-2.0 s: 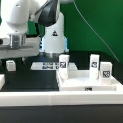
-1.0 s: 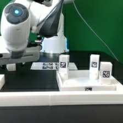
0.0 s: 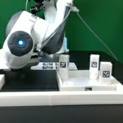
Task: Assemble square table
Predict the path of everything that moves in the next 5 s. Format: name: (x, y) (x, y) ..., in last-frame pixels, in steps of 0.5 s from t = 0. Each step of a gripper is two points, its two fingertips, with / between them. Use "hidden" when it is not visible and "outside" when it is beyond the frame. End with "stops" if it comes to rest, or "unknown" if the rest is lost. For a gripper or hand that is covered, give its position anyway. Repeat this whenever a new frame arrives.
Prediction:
white table leg: hidden hidden hidden hidden (18, 56) (20, 56) (23, 56) (27, 56) (37, 56) (50, 56) (56, 59)
gripper: (3, 70)/(19, 67) (8, 69)/(15, 68) (9, 68)/(16, 67) (12, 62)/(20, 61) (12, 60)/(21, 60) (8, 61)/(16, 60) (14, 57)/(23, 57) (22, 53)/(32, 54) (34, 52)/(43, 54) (42, 51)/(52, 53) (49, 52)/(60, 53)

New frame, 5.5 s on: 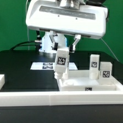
white table leg: (62, 62) (71, 62) (62, 58) (55, 58) (62, 60) (69, 62) (71, 66) (69, 67) (66, 67) (70, 69) (70, 69)
gripper: (57, 50)/(69, 51) (67, 49)/(78, 51) (58, 45)/(69, 46) (50, 45)/(61, 46) (59, 47)/(71, 47) (62, 49)/(73, 49) (66, 54)/(76, 55) (64, 54)/(75, 55) (62, 55)/(72, 55) (65, 56)/(76, 56) (65, 57)/(75, 58)

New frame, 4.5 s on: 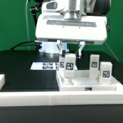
white table leg: (70, 69) (70, 69) (70, 70) (70, 71) (69, 73) (69, 74) (67, 73) (58, 74) (61, 74) (55, 74) (52, 74)
white square tabletop: (86, 81) (86, 81) (86, 81) (85, 81) (85, 81) (83, 82) (82, 82) (76, 83) (78, 83) (73, 84) (71, 84)
white table leg: (64, 67) (64, 67) (64, 67) (64, 67) (63, 67) (62, 67) (61, 68) (58, 68) (59, 68) (56, 68) (53, 68)
white table leg: (94, 67) (94, 67) (94, 67) (94, 67) (94, 67) (92, 67) (91, 67) (90, 69) (90, 68) (88, 69) (85, 69)
white table leg: (106, 73) (106, 73) (106, 73) (105, 73) (105, 74) (104, 74) (103, 74) (96, 76) (99, 75) (93, 76) (92, 76)
gripper: (65, 56)/(76, 56) (65, 57)/(75, 58) (66, 58)/(76, 58) (66, 59)/(76, 59) (65, 61)/(75, 62) (65, 61)/(75, 63) (65, 62)/(75, 63) (53, 62)/(63, 63) (57, 62)/(68, 63) (49, 62)/(59, 63) (47, 63)/(58, 64)

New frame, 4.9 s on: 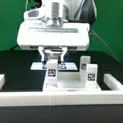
white square tabletop: (71, 84) (72, 84) (72, 84) (72, 84) (72, 84) (72, 84) (72, 84) (72, 84) (72, 84) (73, 84) (74, 84)
white table leg: (91, 76) (92, 76) (92, 76) (92, 76) (92, 76) (92, 76) (92, 76) (92, 76) (93, 76) (93, 76) (95, 76)
gripper: (47, 63)/(57, 63) (41, 64)/(63, 65) (40, 64)/(63, 64) (40, 61)/(64, 62) (41, 63)/(65, 62) (43, 65)/(66, 62) (39, 68)/(62, 66) (40, 67)/(64, 66) (40, 68)/(60, 67) (45, 68)/(55, 67) (47, 67)/(57, 67)

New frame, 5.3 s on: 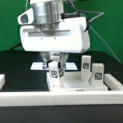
white table leg: (57, 75) (64, 75) (69, 75) (69, 75) (69, 75) (69, 75) (69, 75) (69, 75) stops
white square tabletop: (76, 84) (83, 84) (90, 84) stops
white table leg: (55, 69) (60, 69) (67, 69) stops
white table leg: (86, 68) (91, 68) (99, 69) stops
white table leg: (98, 76) (105, 75) (111, 77) stops
gripper: (51, 67)/(59, 68) (60, 67)/(65, 69) (65, 67)/(69, 69) (63, 66)/(72, 71) (59, 68)/(76, 70) (58, 69)/(80, 68) (58, 70)/(81, 67) (61, 70)/(77, 67) (64, 70)/(74, 68) (64, 69)/(73, 69) (66, 69)/(73, 70)

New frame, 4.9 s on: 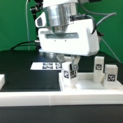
gripper: (65, 69)/(72, 70) (68, 68)/(72, 71) (67, 68)/(73, 71) (62, 69)/(78, 71) (59, 70)/(80, 70) (59, 71)/(82, 69) (58, 72)/(80, 68) (64, 71)/(74, 69) (64, 71)/(74, 70) (65, 70)/(73, 71) (67, 70)/(72, 71)

